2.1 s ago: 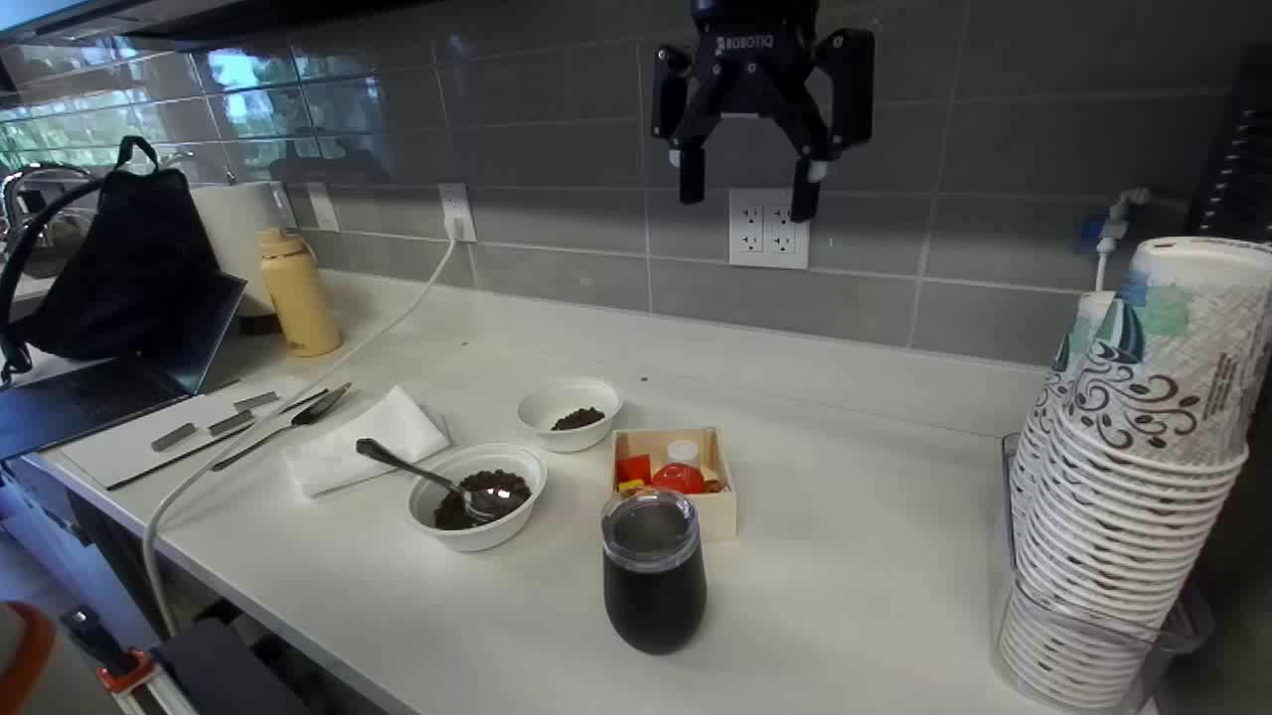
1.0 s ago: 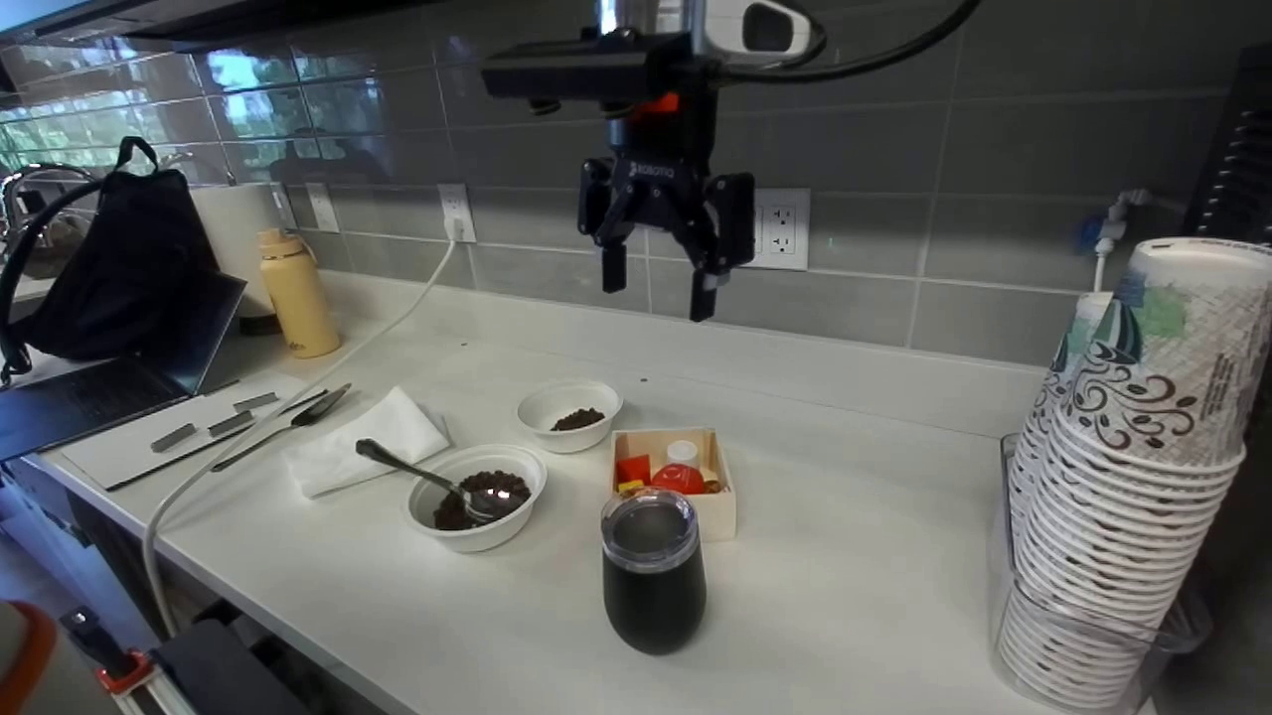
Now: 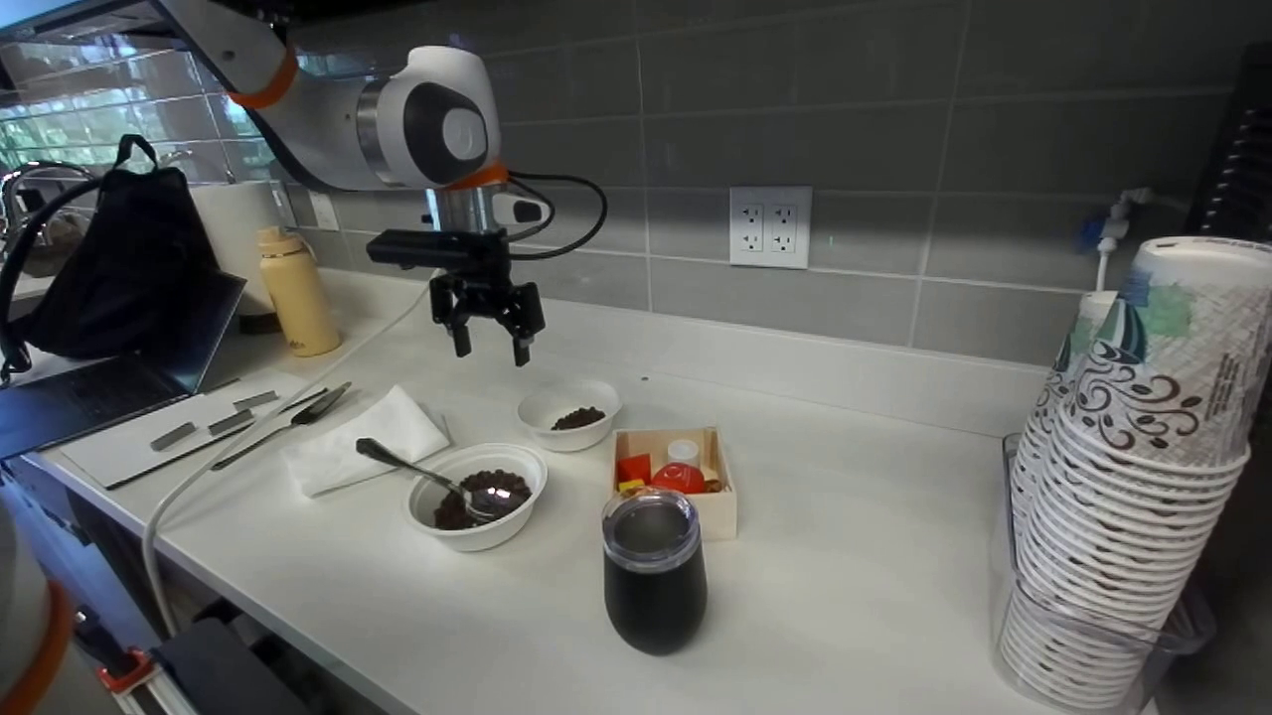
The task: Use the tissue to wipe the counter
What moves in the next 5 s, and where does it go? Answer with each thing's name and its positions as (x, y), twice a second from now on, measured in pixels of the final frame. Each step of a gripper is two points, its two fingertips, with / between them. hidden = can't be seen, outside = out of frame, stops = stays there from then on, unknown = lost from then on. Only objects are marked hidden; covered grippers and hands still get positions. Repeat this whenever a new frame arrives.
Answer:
white tissue: (370, 443) (370, 443) (370, 443) (372, 440) (373, 420) (379, 397) (460, 343) (541, 288) (715, 236) (849, 309) (876, 418)
gripper: (524, 362)/(470, 354) (464, 399)/(406, 395) (436, 432)/(377, 433) (432, 440)/(391, 441) (419, 418)/(413, 418) (412, 377)/(408, 377) (442, 364)/(438, 363) (534, 305)/(531, 304) (689, 241)/(685, 239) (845, 358)/(841, 354) (852, 439)/(849, 435)

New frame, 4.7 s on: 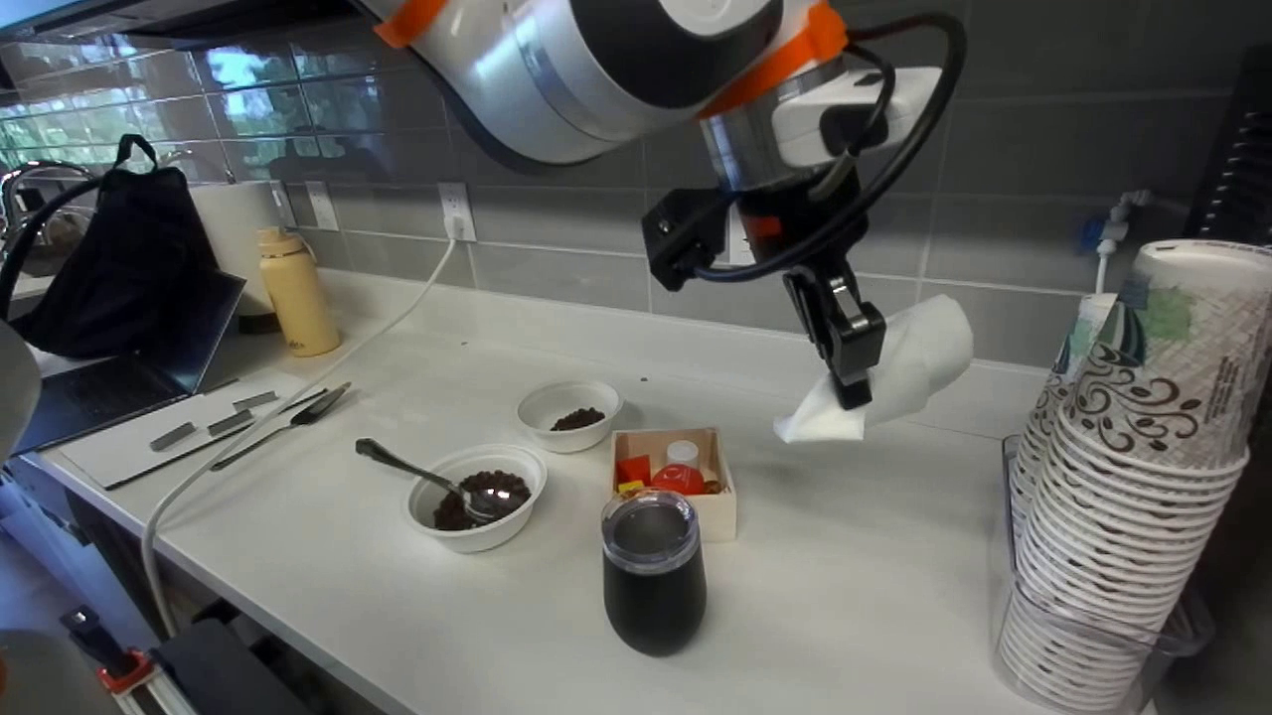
white tissue: (888, 369) (865, 460) (841, 530) (849, 488) (828, 453) (828, 444) (880, 487) (870, 500) (807, 482) (811, 506) (861, 558)
gripper: (858, 403)/(855, 399) (840, 477)/(837, 473) (836, 557)/(834, 553) (850, 506)/(848, 503) (840, 454)/(838, 452) (813, 457)/(811, 454) (895, 514)/(893, 510) (879, 524)/(877, 520) (781, 499)/(780, 496) (834, 540)/(832, 537) (865, 599)/(863, 595)

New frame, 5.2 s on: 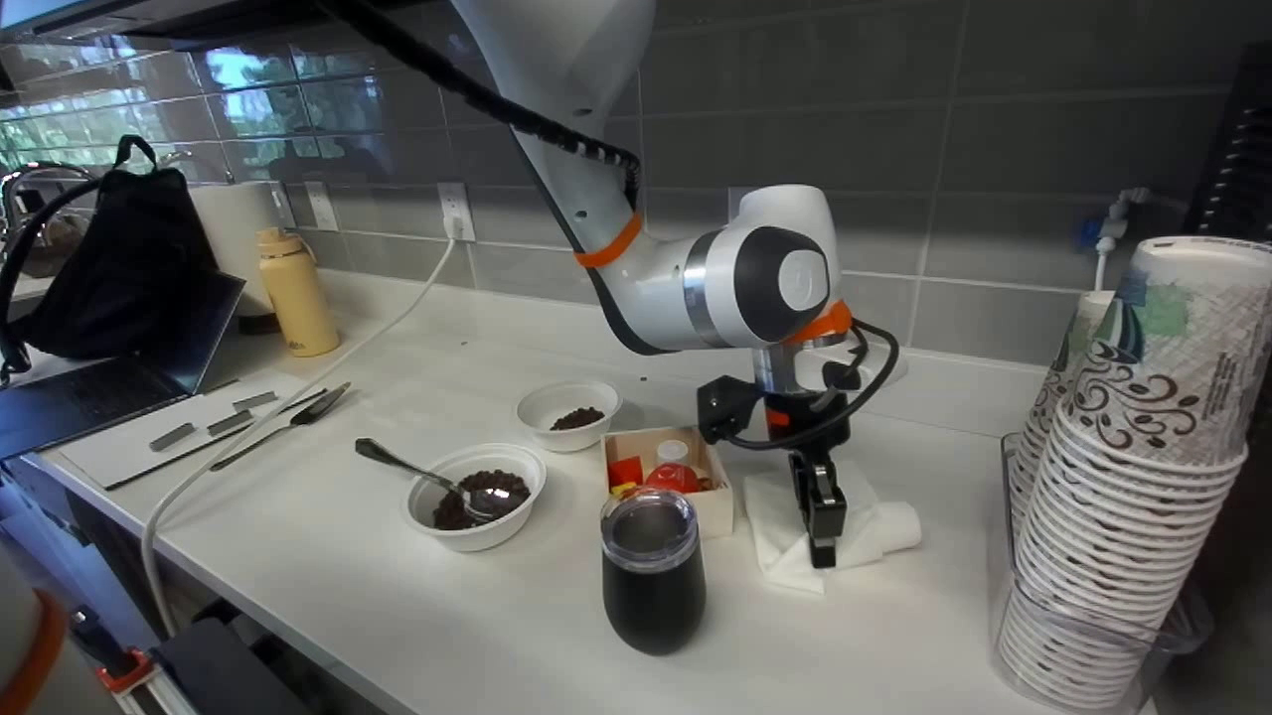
white tissue: (823, 530) (783, 507) (839, 578) (801, 576) (778, 565) (796, 596) (844, 671) (860, 689) (866, 658) (852, 557) (852, 481)
wooden box with toys: (666, 483) (648, 477) (648, 477) (648, 477) (641, 474) stops
gripper: (828, 567)/(826, 563) (777, 535)/(775, 533) (834, 618)/(833, 614) (807, 649)/(806, 645) (742, 583)/(741, 580) (775, 623)/(775, 619) outside outside outside (828, 587)/(829, 581) (843, 499)/(843, 495)

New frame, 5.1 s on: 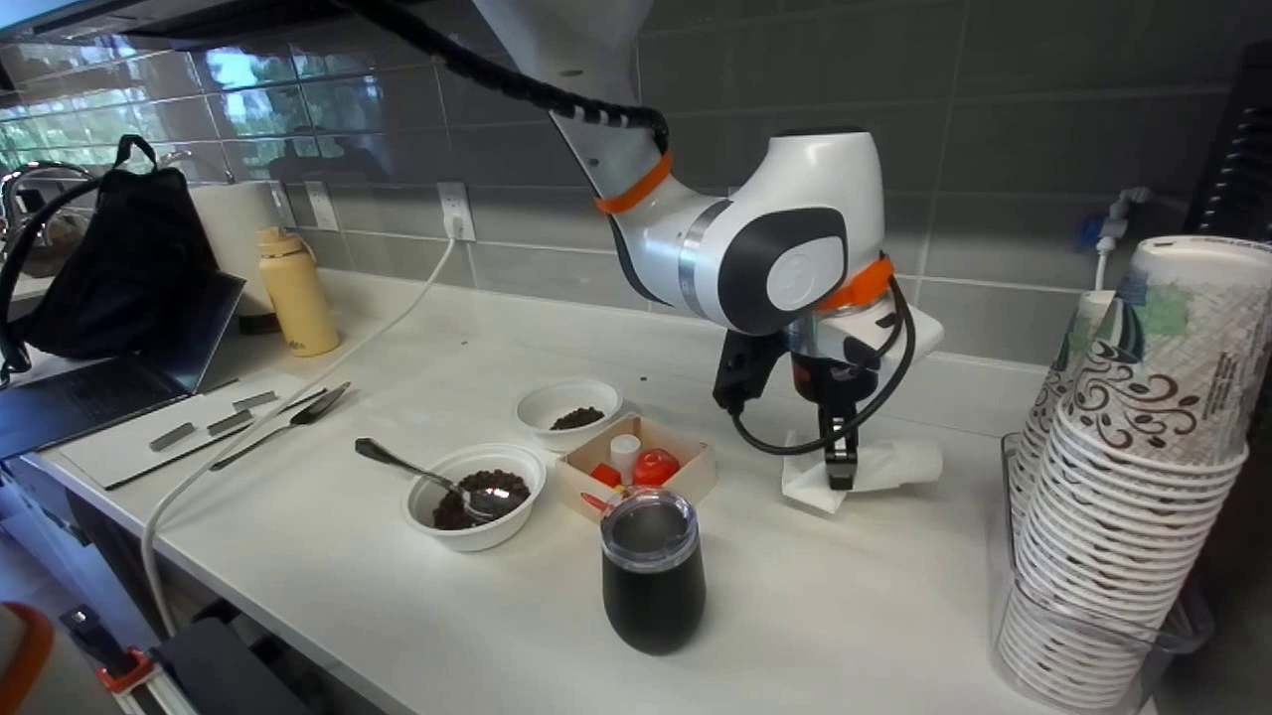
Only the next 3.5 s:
white tissue: (853, 471) (783, 409) (661, 359) (525, 344) (472, 379) (471, 390) stops
gripper: (842, 489)/(841, 485) (778, 427)/(777, 424) (649, 373)/(647, 371) (530, 355)/(527, 353) (498, 379)/(495, 378) (502, 377)/(498, 376) (526, 389)/(499, 383) (525, 372)/(472, 364)

